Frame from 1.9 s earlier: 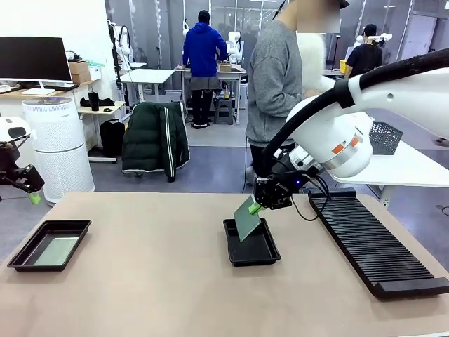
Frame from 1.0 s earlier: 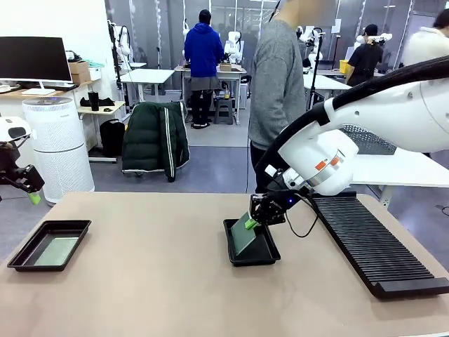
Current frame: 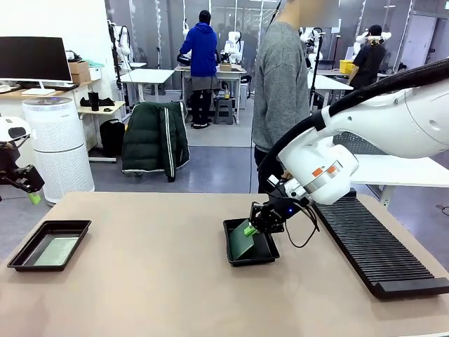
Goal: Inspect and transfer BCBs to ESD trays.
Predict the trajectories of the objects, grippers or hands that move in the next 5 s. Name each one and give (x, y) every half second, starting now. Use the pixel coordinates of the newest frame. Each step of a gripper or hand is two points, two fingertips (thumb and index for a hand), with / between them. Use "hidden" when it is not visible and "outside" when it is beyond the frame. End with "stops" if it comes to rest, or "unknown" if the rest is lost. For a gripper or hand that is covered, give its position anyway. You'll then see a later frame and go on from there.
green circuit board: (242, 239) (242, 239) (244, 241) (245, 244) stops
robot's right gripper: (246, 235)/(246, 234) (247, 235)/(245, 234) (253, 238)/(247, 233) (259, 240)/(247, 232) (269, 230)/(250, 220) (283, 220)/(257, 210) (293, 213)/(265, 204) (296, 208)/(268, 199) stops

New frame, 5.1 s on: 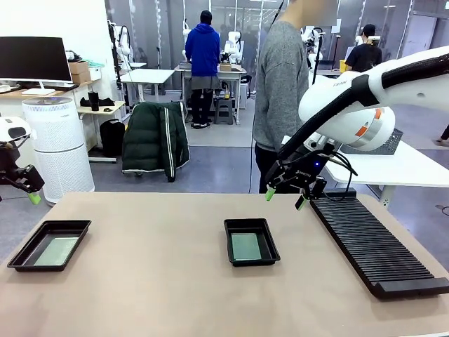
human hand: outside outside outside (309, 69)/(313, 69) outside outside (291, 175)/(288, 178) (293, 177)/(289, 180) (296, 178)/(292, 181) (296, 175)/(293, 179) (295, 172)/(292, 175)
robot's left gripper: (36, 202)/(2, 202) (36, 202)/(2, 202) (54, 197)/(16, 197) (94, 190)/(55, 188) (142, 196)/(105, 192) (185, 196)/(150, 193) (211, 203)/(177, 203) (227, 216)/(194, 217) (239, 223)/(208, 224) (242, 228)/(211, 229) (243, 229)/(213, 231)
robot's right gripper: (296, 208)/(268, 199) (296, 208)/(268, 199) (304, 206)/(279, 194) (323, 207)/(301, 193) (330, 208)/(312, 192) (327, 209)/(308, 193) stops

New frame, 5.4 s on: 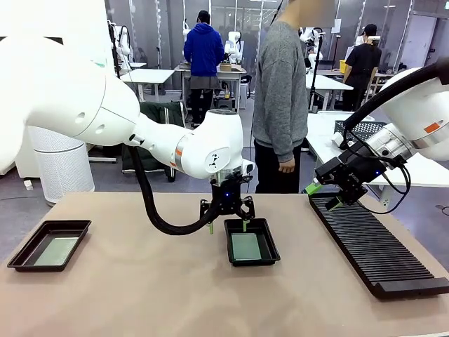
green circuit board: (246, 247) (246, 247) (246, 247) (246, 247) (246, 247) (246, 247) (246, 246) (242, 246) (226, 247) (193, 250) (158, 249)
black plastic tray: (251, 242) (251, 242) (251, 242) (251, 242) (251, 242) (251, 242) (251, 242) (246, 242) (227, 243) (191, 246) (152, 245)
robot's left gripper: (244, 229)/(214, 231) (244, 233)/(214, 235) (243, 238)/(217, 239) (238, 242)/(221, 243) (233, 244)/(228, 244) (231, 242)/(230, 242) (230, 241)/(229, 241) (231, 241)/(230, 241) (210, 241)/(209, 241) (173, 244)/(172, 244) (135, 242)/(134, 242)

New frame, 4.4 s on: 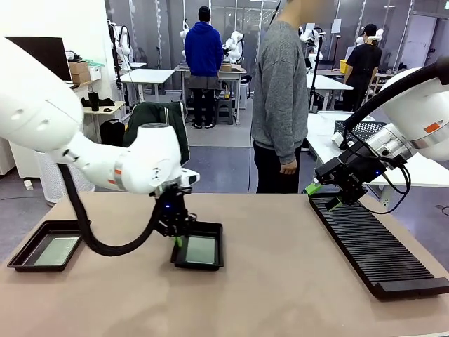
green circuit board: (201, 250) (163, 250) (139, 248) (125, 249) (122, 249) stops
black plastic tray: (199, 246) (157, 245) (133, 243) (118, 245) (115, 244) (115, 245) stops
robot's left gripper: (181, 244)/(180, 244) (142, 243)/(141, 243) (114, 240)/(113, 240) (100, 244)/(99, 244) (96, 242)/(95, 242) (96, 243)/(95, 243) (106, 240)/(84, 242) (110, 235)/(82, 237) (108, 226)/(77, 228) (104, 215)/(71, 216) (105, 200)/(72, 201)

